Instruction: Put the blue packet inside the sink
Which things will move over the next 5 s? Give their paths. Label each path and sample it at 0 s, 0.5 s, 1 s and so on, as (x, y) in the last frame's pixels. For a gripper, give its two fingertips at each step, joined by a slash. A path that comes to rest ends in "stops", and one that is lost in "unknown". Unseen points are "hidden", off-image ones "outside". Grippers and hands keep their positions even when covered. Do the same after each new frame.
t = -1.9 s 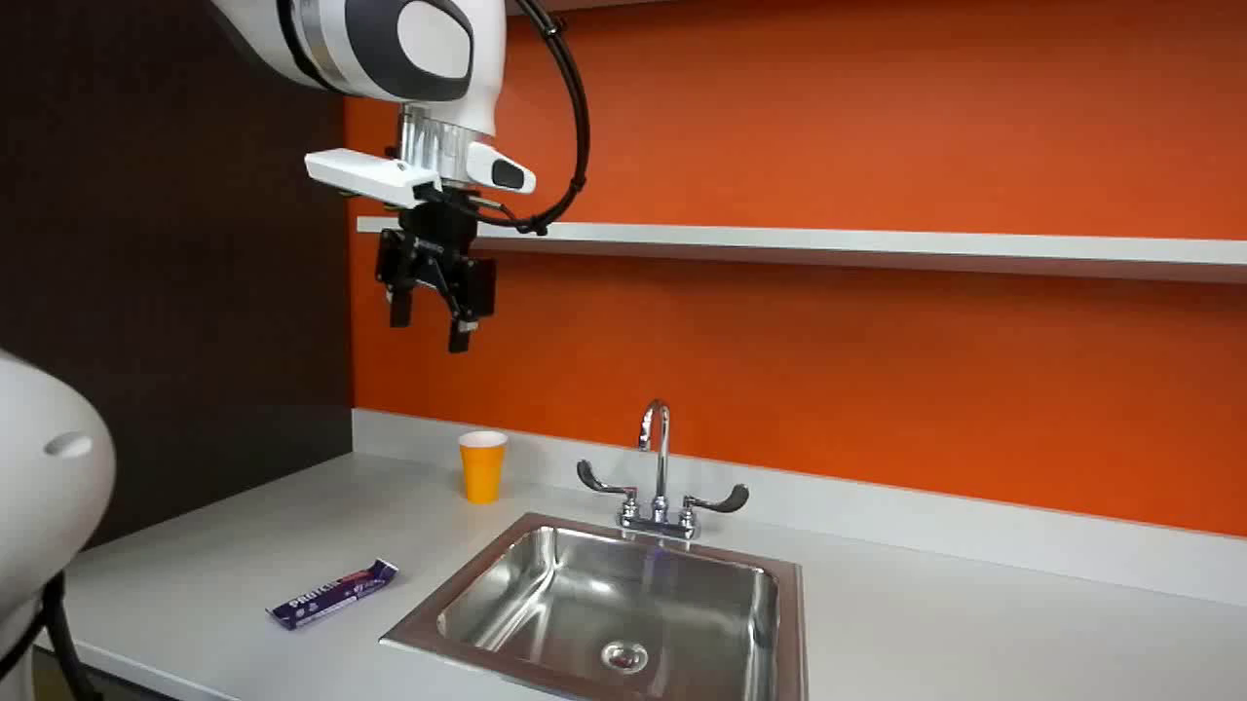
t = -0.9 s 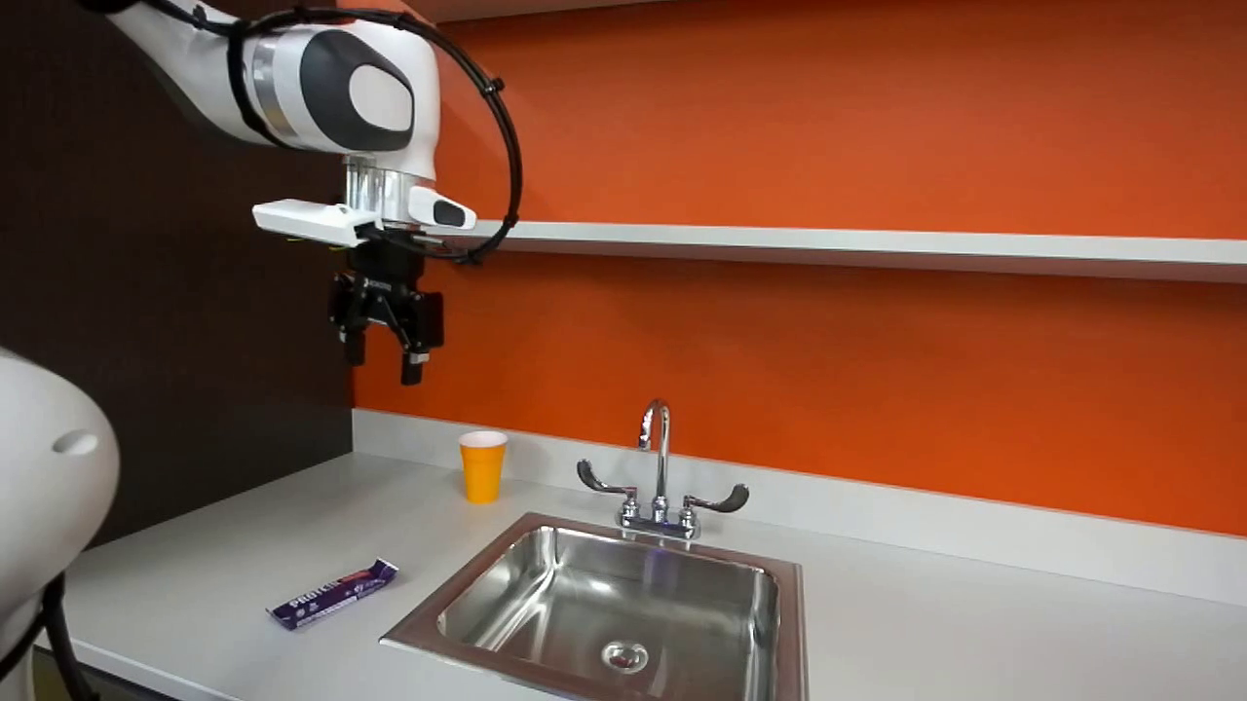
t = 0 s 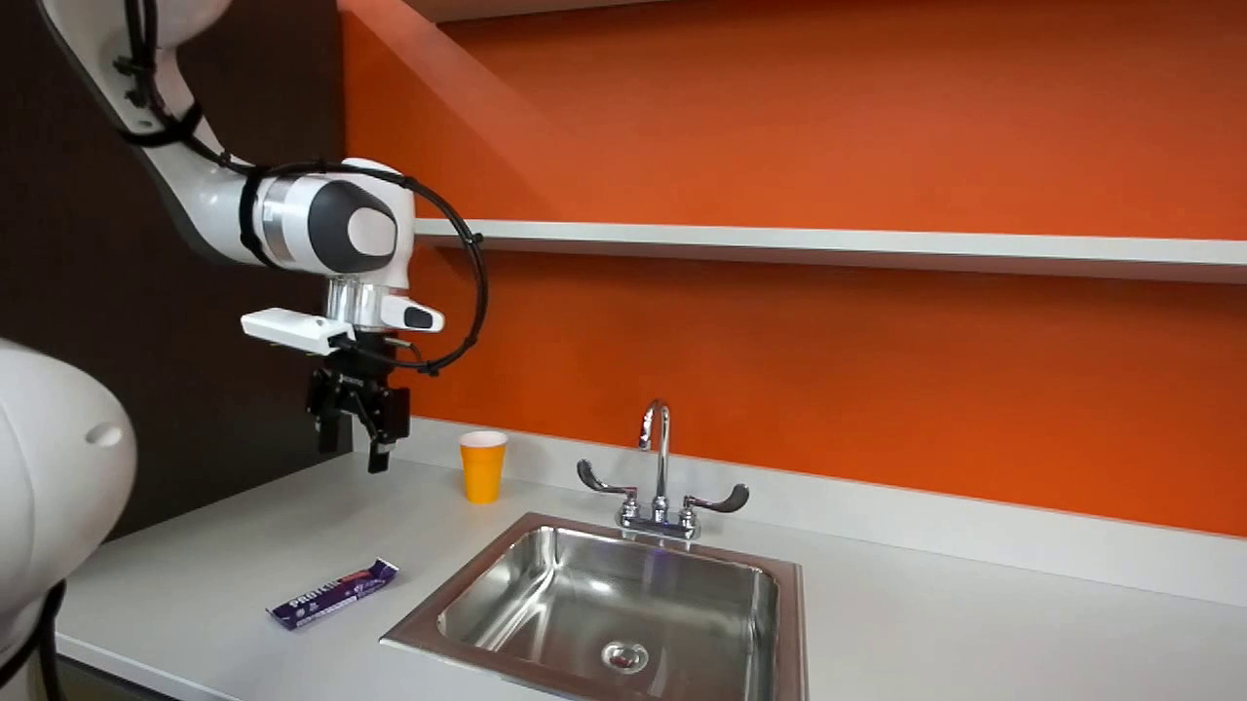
blue snack packet: (333, 594) (333, 594) (333, 594) (333, 594) (333, 594) (333, 594) (333, 596) (336, 594) (340, 593) (362, 571) (399, 520)
gripper: (380, 469)/(330, 453) (364, 510)/(314, 493) (358, 540)/(308, 522) (349, 565)/(301, 545) (347, 586)/(299, 566) (350, 596)/(303, 576) (355, 599)/(309, 579) (351, 602)/(318, 587) (344, 602)/(331, 596) (369, 579)/(356, 572) (406, 529)/(394, 523)

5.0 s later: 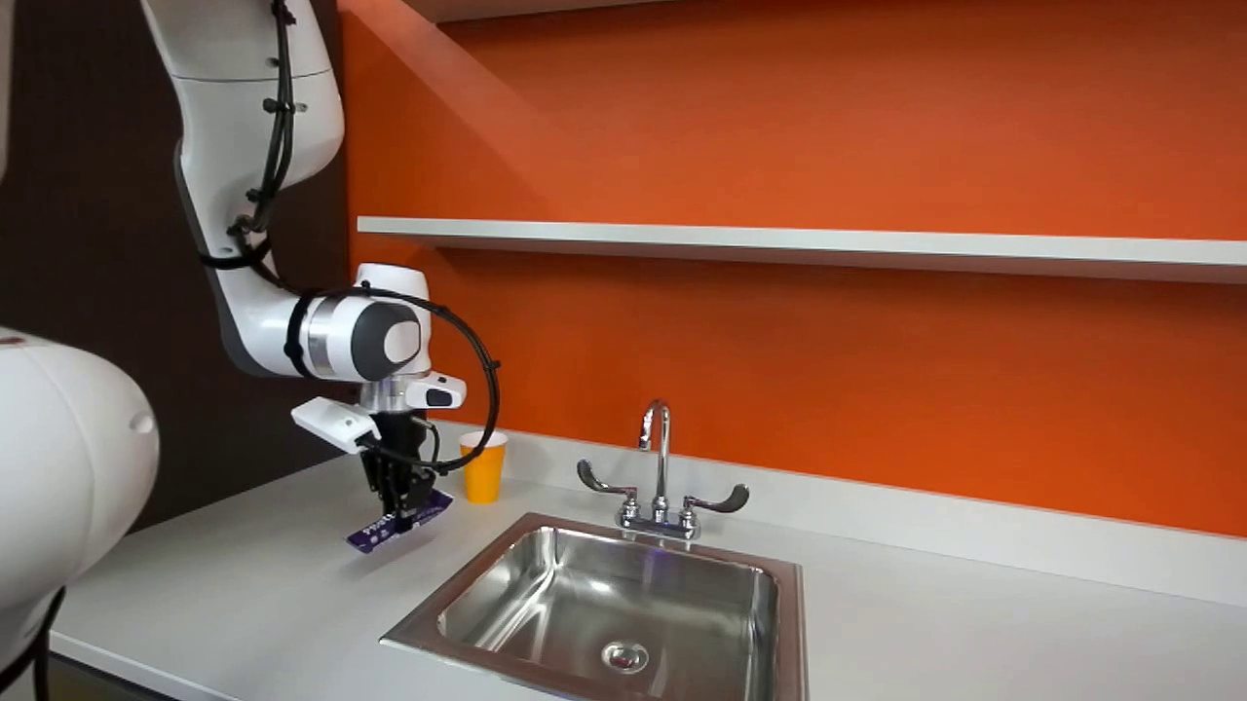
blue snack packet: (399, 520) (476, 498) (520, 516) (540, 556) (564, 582) (567, 610) (569, 638) (574, 646) (578, 654) stops
gripper: (406, 529)/(394, 523) (478, 506)/(468, 499) (523, 526)/(512, 519) (542, 566)/(532, 558) (565, 592)/(555, 583) (568, 622)/(559, 611) (567, 653)/(558, 642) (578, 662)/(558, 635) (602, 605)/(572, 571) (568, 572)/(525, 543) (524, 566)/(469, 542)

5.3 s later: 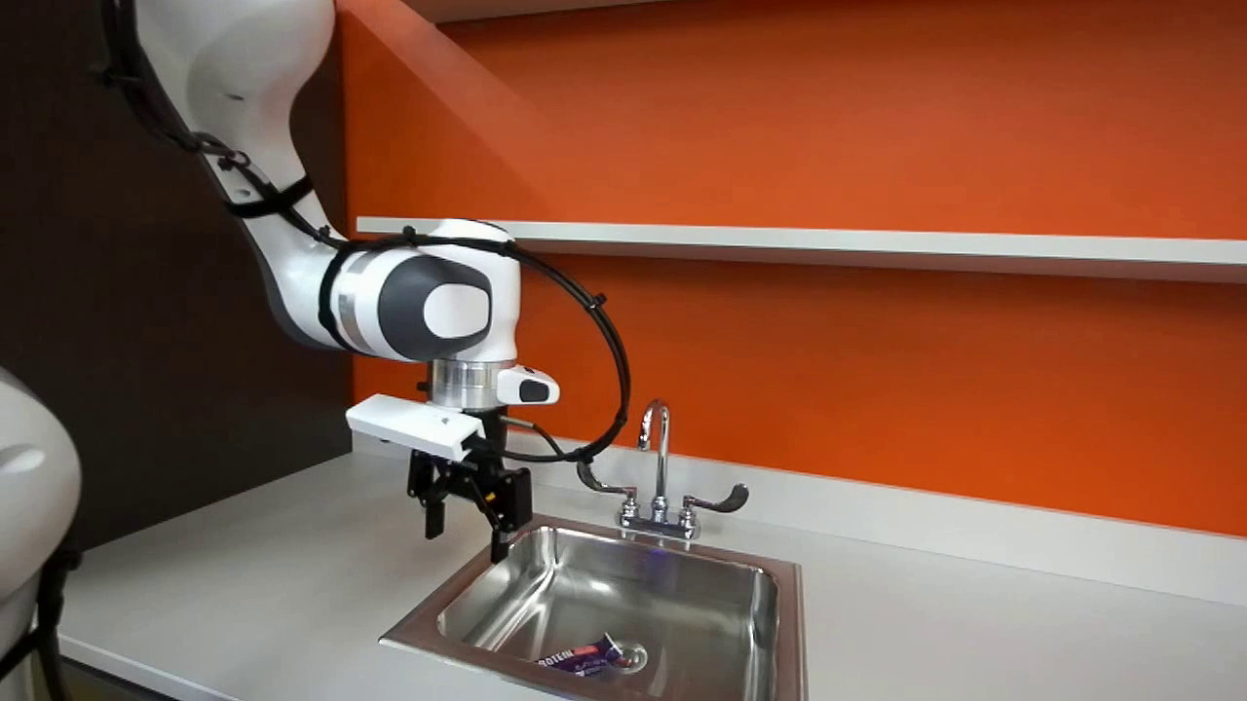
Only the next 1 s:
gripper: (500, 558)/(437, 538) (493, 528)/(428, 510) (492, 528)/(428, 511)

